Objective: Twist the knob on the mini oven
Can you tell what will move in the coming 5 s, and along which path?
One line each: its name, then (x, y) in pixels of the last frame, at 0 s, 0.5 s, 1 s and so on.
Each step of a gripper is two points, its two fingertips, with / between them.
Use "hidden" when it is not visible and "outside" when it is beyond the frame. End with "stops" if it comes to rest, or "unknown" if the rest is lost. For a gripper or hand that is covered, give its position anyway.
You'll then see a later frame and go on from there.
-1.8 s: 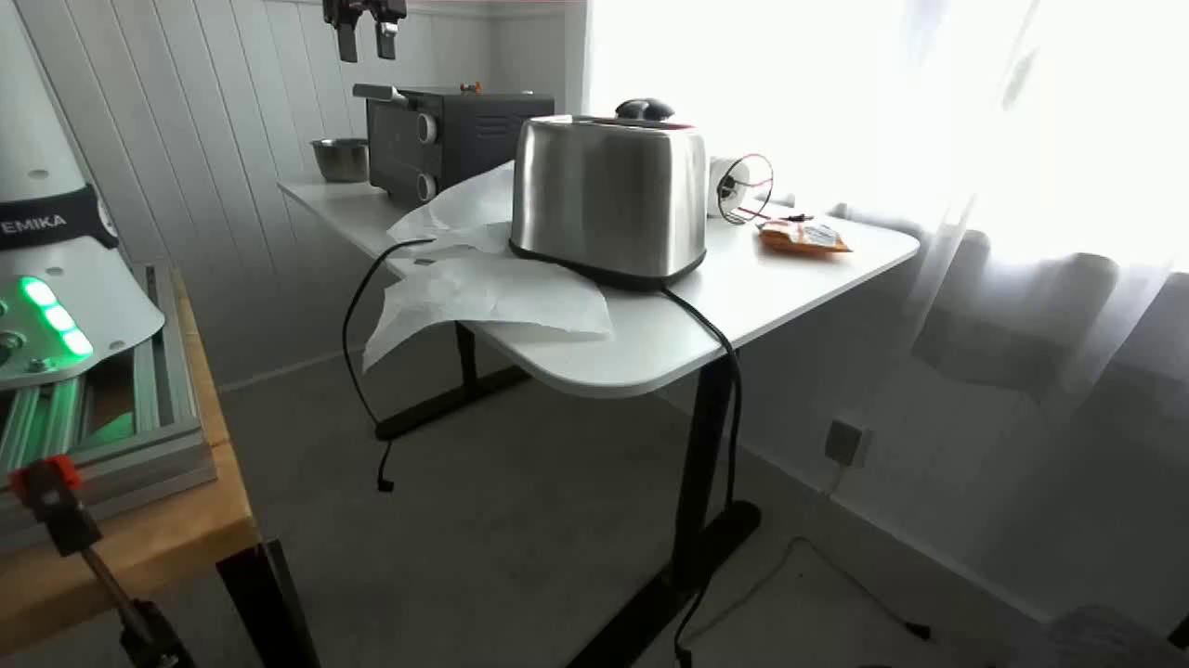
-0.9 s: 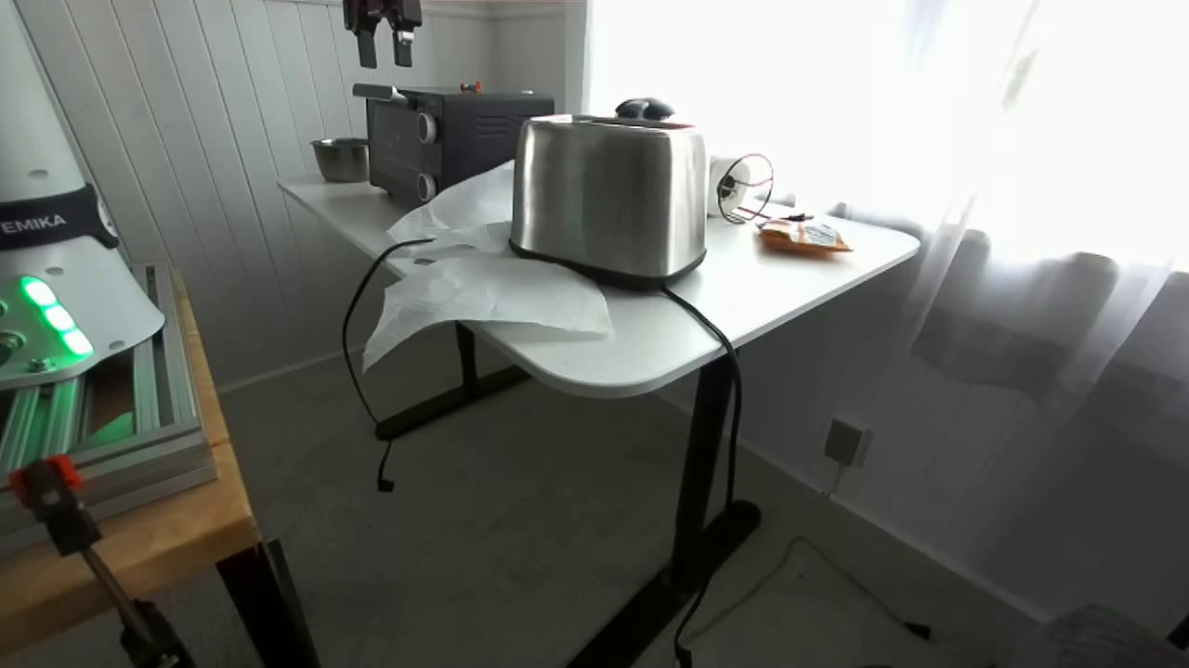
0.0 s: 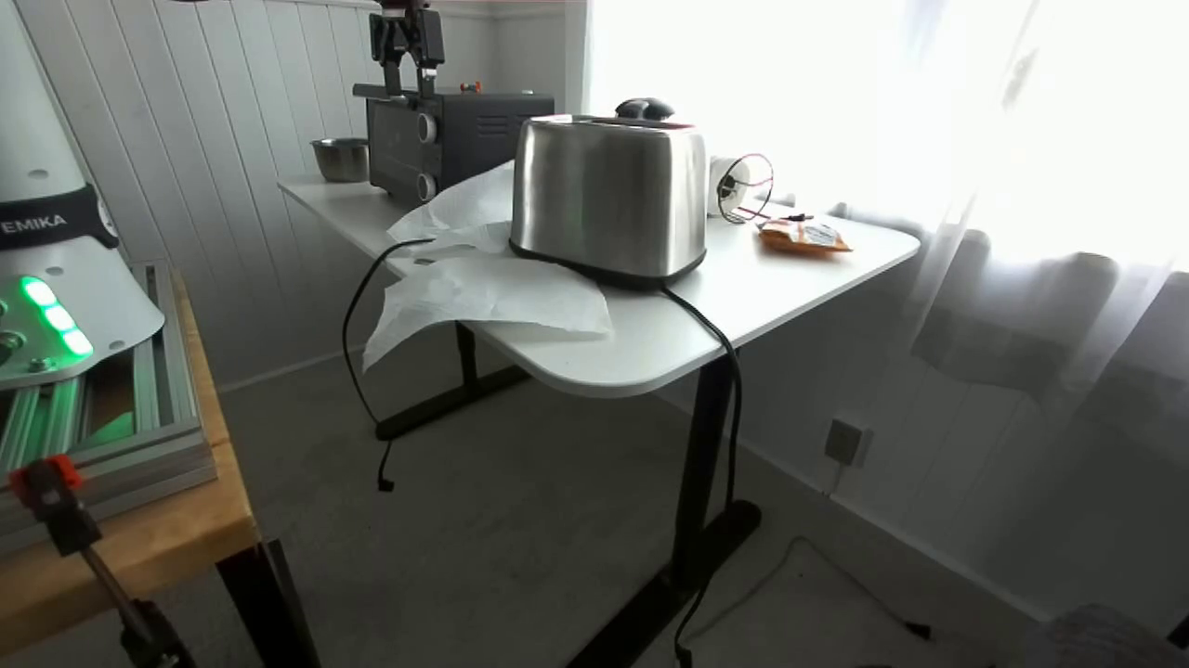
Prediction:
gripper: (427, 98)/(397, 96) (426, 100)/(395, 98) (431, 102)/(398, 100) (438, 107)/(403, 104) (440, 115)/(403, 111) (439, 127)/(404, 120) (431, 135)/(415, 131) (429, 137)/(417, 134) (440, 133)/(411, 122) stops

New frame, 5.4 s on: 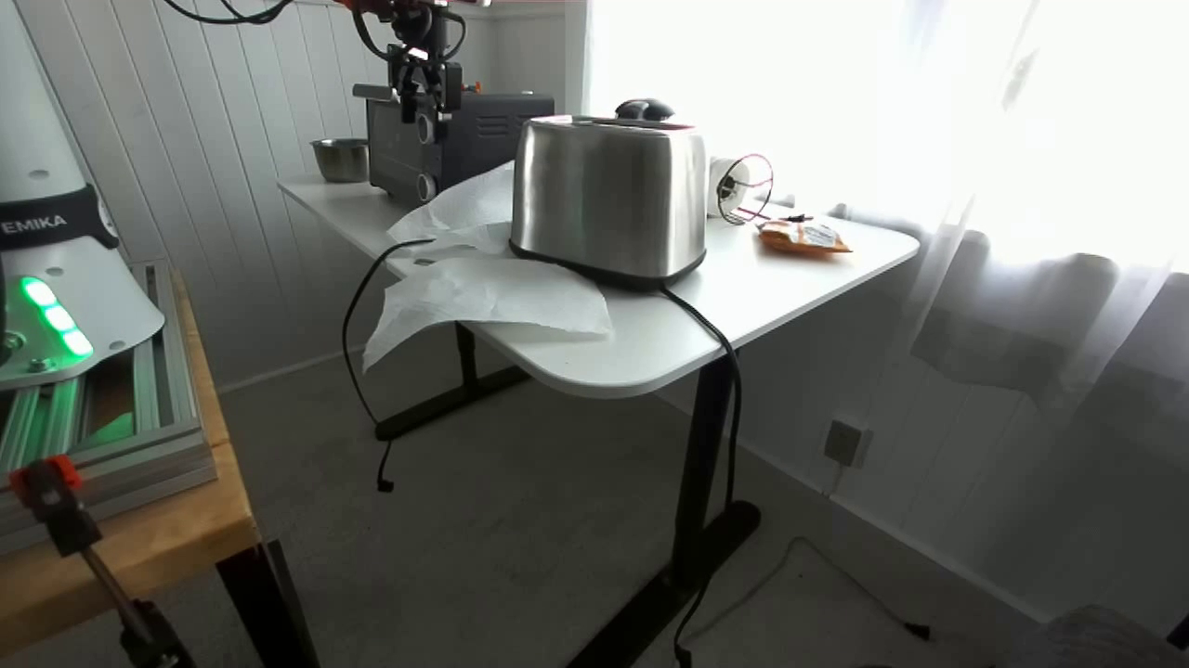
gripper: (439, 136)/(410, 124) (432, 138)/(409, 127) (430, 140)/(415, 133) (430, 141)/(415, 133) (428, 146)/(413, 129) (424, 148)/(412, 126) (422, 148)/(411, 123) (422, 148)/(412, 122) (424, 156)/(406, 112) (427, 161)/(405, 112) (447, 154)/(421, 113)

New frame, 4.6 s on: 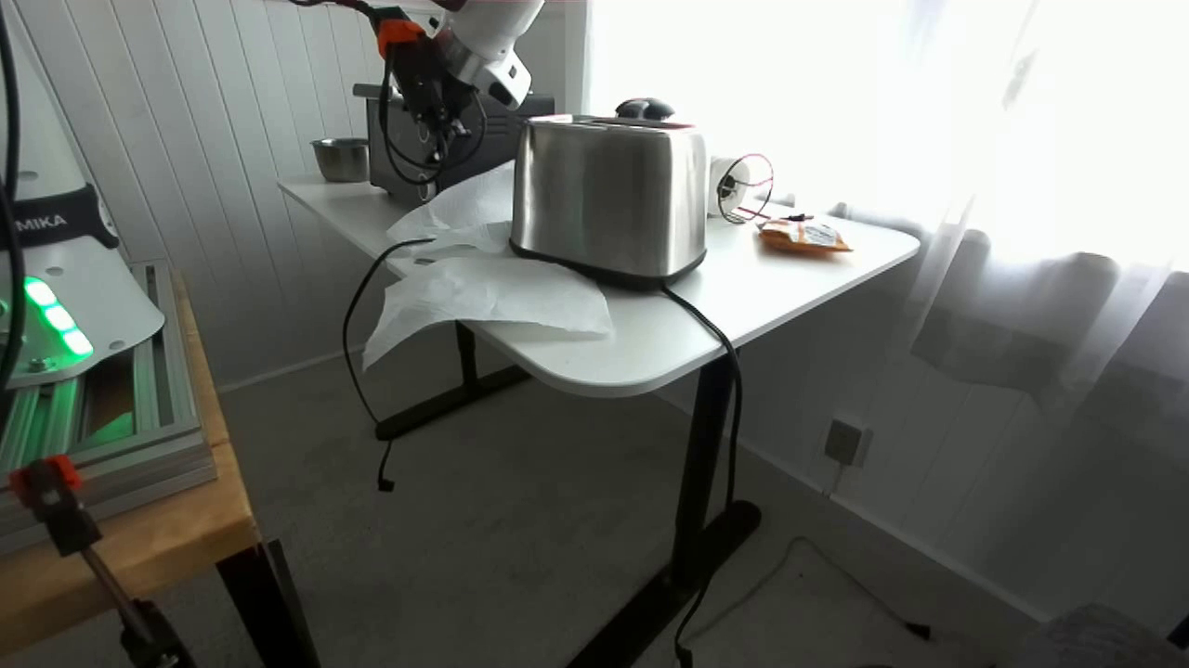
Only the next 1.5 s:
gripper: (429, 163)/(407, 115) (449, 147)/(421, 107) (440, 115)/(407, 87) (427, 83)/(396, 69)

